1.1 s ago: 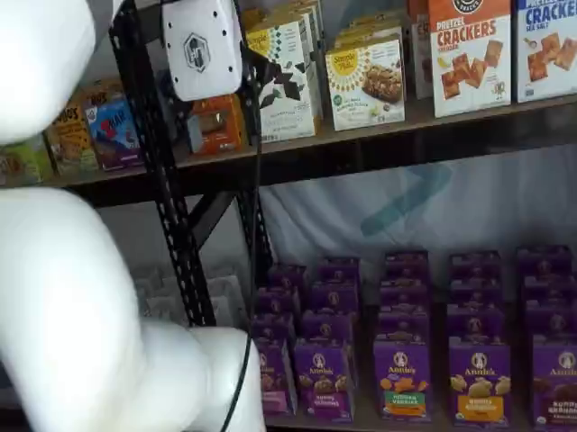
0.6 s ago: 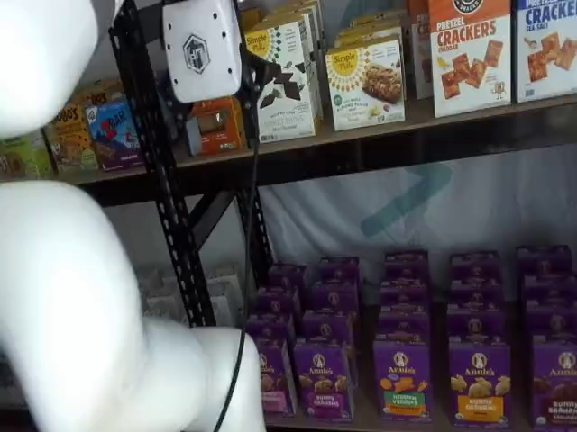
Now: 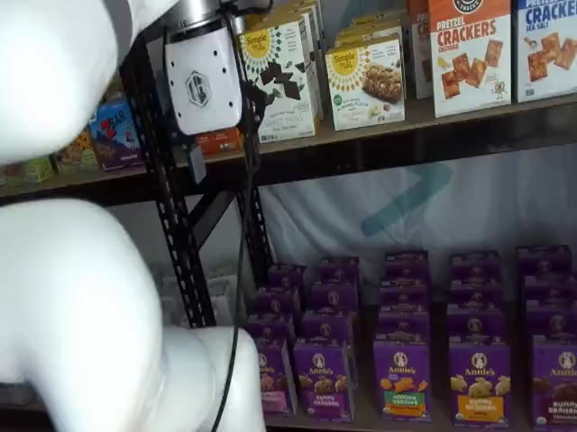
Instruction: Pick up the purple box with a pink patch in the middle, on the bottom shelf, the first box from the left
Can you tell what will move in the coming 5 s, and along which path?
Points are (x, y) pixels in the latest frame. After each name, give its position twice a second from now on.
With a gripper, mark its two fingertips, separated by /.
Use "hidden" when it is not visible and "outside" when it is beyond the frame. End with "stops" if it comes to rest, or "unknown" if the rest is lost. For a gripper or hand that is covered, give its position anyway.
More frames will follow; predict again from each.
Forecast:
gripper: (201, 174)/(251, 168) (211, 213)/(258, 207) (225, 254)/(270, 250) (231, 284)/(274, 283) (244, 313)/(285, 312) (244, 333)/(284, 335) (244, 348)/(282, 351) (248, 368)/(286, 371) (245, 376)/(283, 380) (240, 374)/(276, 378) (237, 368)/(271, 371)

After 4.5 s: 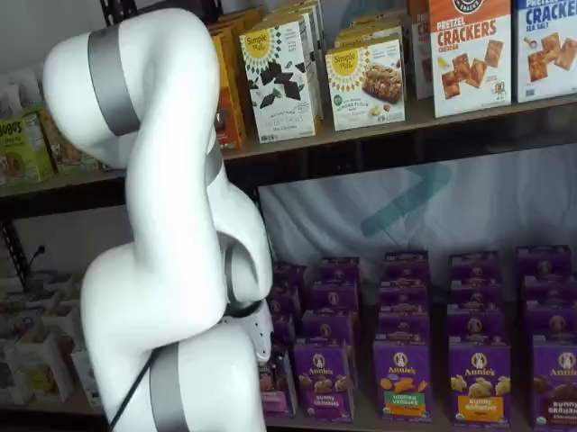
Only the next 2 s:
gripper: (240, 374)/(276, 378) (237, 368)/(271, 371) (238, 359)/(271, 360) (241, 353)/(272, 355) (243, 349)/(274, 351)

